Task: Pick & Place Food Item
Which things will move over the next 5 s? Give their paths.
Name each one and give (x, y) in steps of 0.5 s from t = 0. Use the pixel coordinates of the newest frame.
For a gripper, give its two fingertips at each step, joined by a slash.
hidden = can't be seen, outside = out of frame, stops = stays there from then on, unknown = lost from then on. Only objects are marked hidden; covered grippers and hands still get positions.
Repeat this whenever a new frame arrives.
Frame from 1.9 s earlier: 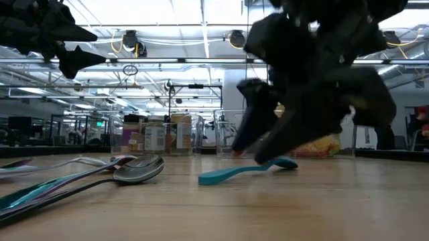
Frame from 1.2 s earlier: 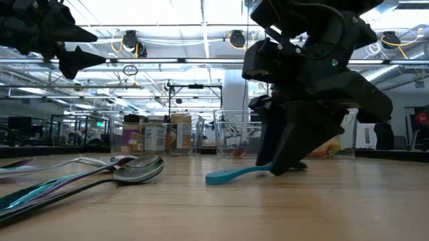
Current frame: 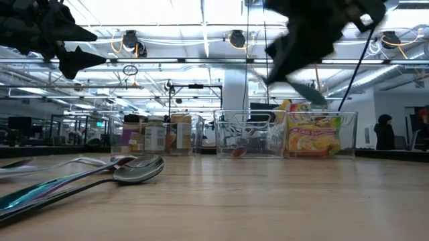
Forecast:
teal plastic spoon: (295, 86) (234, 56) (243, 98) (257, 138) (255, 152) stops
robot's left gripper: (107, 62)/(99, 40) (107, 61)/(99, 41) (107, 62)/(99, 40) (107, 62)/(99, 40) (107, 62)/(99, 40) (107, 62)/(99, 40) (107, 62)/(99, 40) (107, 62)/(99, 40) (114, 31)/(98, 1) outside outside
robot's right gripper: (270, 81)/(270, 81) (226, 54)/(226, 55) (241, 97)/(242, 98) (252, 118)/(254, 118) (246, 112)/(253, 114) (227, 40)/(228, 50) outside outside outside outside outside

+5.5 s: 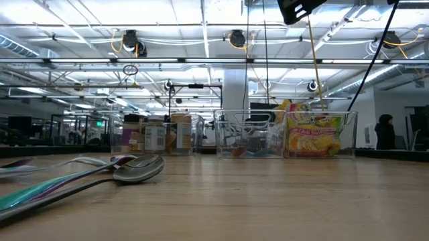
silver spoon with teal handle: (72, 180) (72, 180) (72, 180) (70, 180) (74, 112) (119, 2) (224, 19) (244, 53) (246, 93) (247, 103) (244, 130)
robot's left gripper: outside outside outside (14, 202)/(10, 202) (118, 93)/(118, 93) outside outside (247, 39)/(247, 39) (249, 72)/(249, 72) (248, 79)/(249, 78) (247, 87)/(249, 86)
robot's right gripper: outside outside outside outside outside outside outside/(319, 0) outside (321, 9)/(311, 17) (307, 19)/(300, 24) (305, 20)/(298, 26)

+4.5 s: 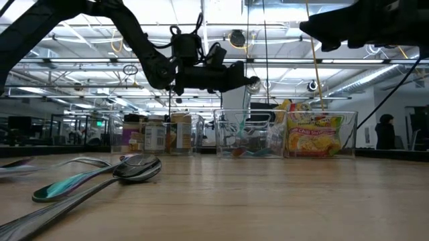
silver spoon with teal handle: (247, 103) (244, 130) (255, 149) stops
iridescent purple spoon: (7, 166) (7, 166) (7, 166) (7, 166) (7, 166) (7, 166) (10, 166) (16, 165) (29, 149) (105, 91) (230, 54)
robot's left gripper: (248, 79)/(249, 78) (247, 87)/(249, 86) (243, 63)/(252, 59) (189, 31)/(190, 20) (104, 71)/(92, 54) (66, 125)/(36, 112) (46, 172)/(2, 176) (47, 174)/(25, 178) (52, 170)/(31, 173) (147, 78)/(144, 72) outside

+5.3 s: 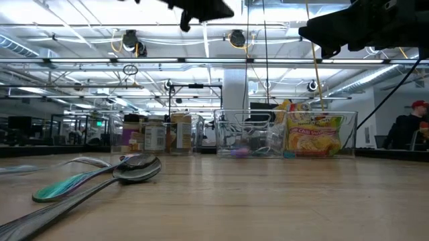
iridescent purple spoon: (261, 152) (292, 158) (292, 158) (291, 158) (276, 115) (254, 65) (244, 100) (244, 132) (244, 133) (247, 147) (247, 149)
robot's left gripper: (231, 13)/(232, 13) (227, 56)/(229, 55) (231, 54)/(232, 53) (230, 55)/(231, 54) (233, 40)/(233, 40) (215, 14)/(215, 14) (203, 48)/(203, 47) (206, 46)/(206, 46) (206, 47)/(206, 45) (206, 47)/(206, 46) (160, 88)/(161, 81)
robot's right gripper: (305, 22)/(299, 30) (300, 66)/(297, 70) (304, 140)/(296, 135) (295, 163)/(292, 159) (287, 151)/(286, 151) (254, 16)/(253, 16) (244, 73)/(244, 73) (242, 114)/(242, 114) (241, 112)/(244, 115) (239, 67)/(240, 77) outside/(272, 18)

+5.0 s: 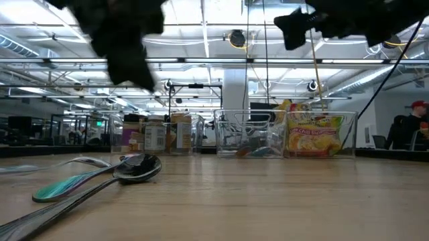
silver spoon with teal handle: (48, 167) (48, 167) (56, 146) (65, 126) (98, 94) (185, 57) (217, 61) (226, 59) (229, 48) stops
robot's left gripper: (160, 88)/(161, 81) (79, 131)/(71, 116) (68, 181)/(72, 184) (69, 178)/(69, 178) (133, 87)/(133, 87) (208, 30)/(208, 30) (230, 57)/(230, 57) (238, 41)/(238, 40) (239, 30)/(239, 29) (240, 29)/(240, 29) (239, 33)/(239, 32)
robot's right gripper: outside/(272, 18) (288, 33)/(272, 45) (286, 27)/(271, 42) (286, 27)/(271, 42) (286, 25)/(271, 43) (272, 0)/(259, 21) (240, 48)/(245, 63) (244, 28)/(238, 49) (260, 13)/(244, 38) outside/(232, 8) (234, 3)/(231, 13)

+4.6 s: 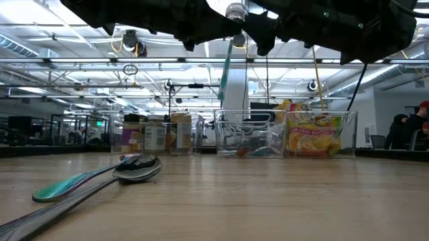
silver spoon with teal handle: (230, 51) (228, 50) (229, 48) (235, 60) (248, 108) (249, 122) (253, 135) (258, 148) stops
iridescent rainbow spoon: (88, 177) (88, 177) (88, 177) (88, 177) (88, 177) (88, 177) (88, 177) (88, 177) (83, 177) (77, 177) (73, 176)
robot's left gripper: (239, 30)/(239, 30) (239, 33)/(239, 32) (237, 25)/(239, 13) outside (204, 4)/outside (204, 8)/outside (203, 10)/outside (201, 16)/outside (172, 124)/(181, 102) (120, 168)/(139, 158) (117, 139)/(138, 130)
robot's right gripper: outside/(230, 12) (233, 5)/(231, 11) (236, 3)/(236, 3) (232, 26)/(232, 26) (245, 94)/(245, 94) (243, 113)/(243, 113) (237, 94)/(242, 99) outside/(247, 21) outside outside outside

